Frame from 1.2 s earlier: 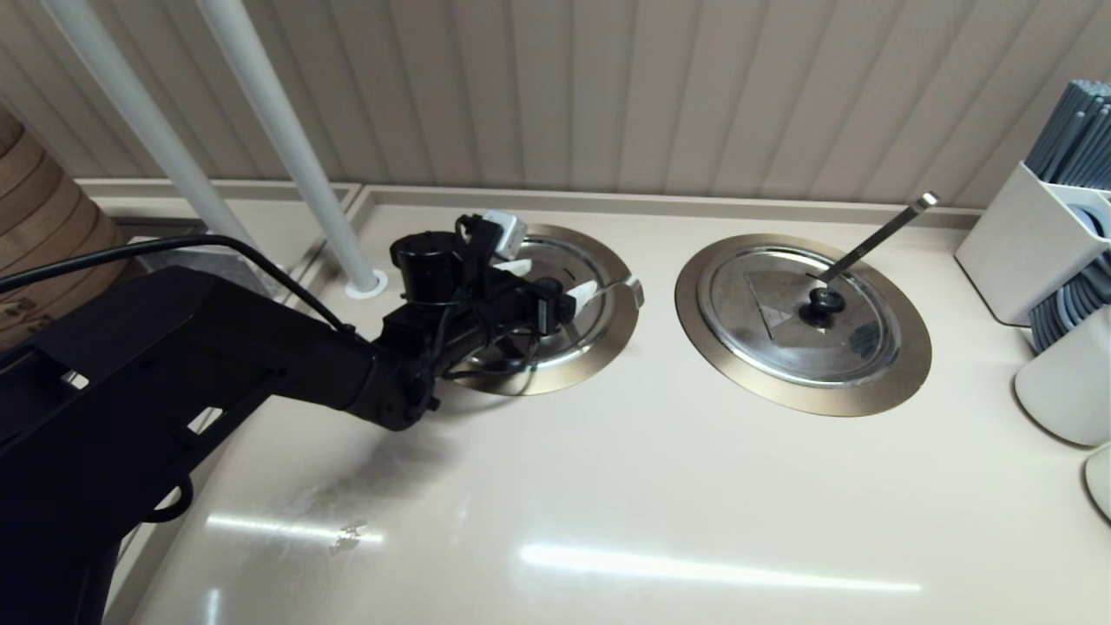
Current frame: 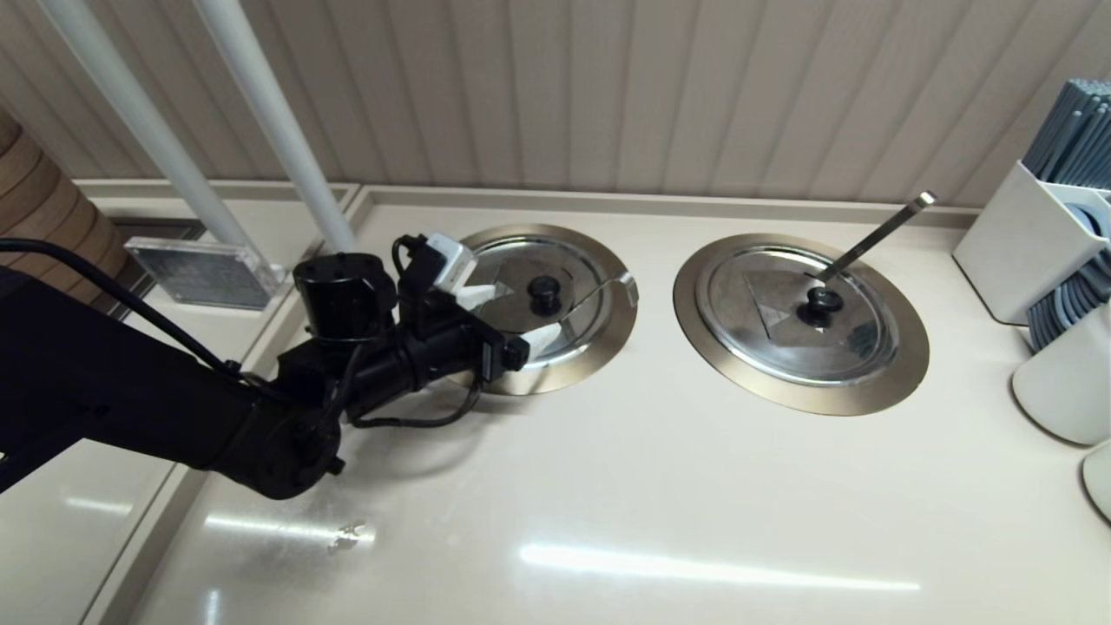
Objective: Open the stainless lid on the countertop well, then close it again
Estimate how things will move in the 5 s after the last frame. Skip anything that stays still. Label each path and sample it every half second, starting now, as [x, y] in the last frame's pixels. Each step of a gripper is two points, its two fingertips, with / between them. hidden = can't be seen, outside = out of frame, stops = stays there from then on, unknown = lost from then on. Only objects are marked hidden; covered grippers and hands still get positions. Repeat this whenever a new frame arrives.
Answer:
steel ladle with hooked handle: [604, 290] [604, 290] [606, 285] [613, 259] [614, 254] [607, 235] [601, 222] stops
robot's left gripper: [497, 286]/[561, 323] [535, 295]/[598, 334] [557, 249]/[621, 281] [574, 233]/[634, 260] [570, 242]/[628, 268] [545, 235]/[604, 257] [536, 229]/[596, 248] [534, 224]/[595, 237] [544, 253]/[606, 269] [492, 255]/[565, 268] [200, 213]/[246, 214]

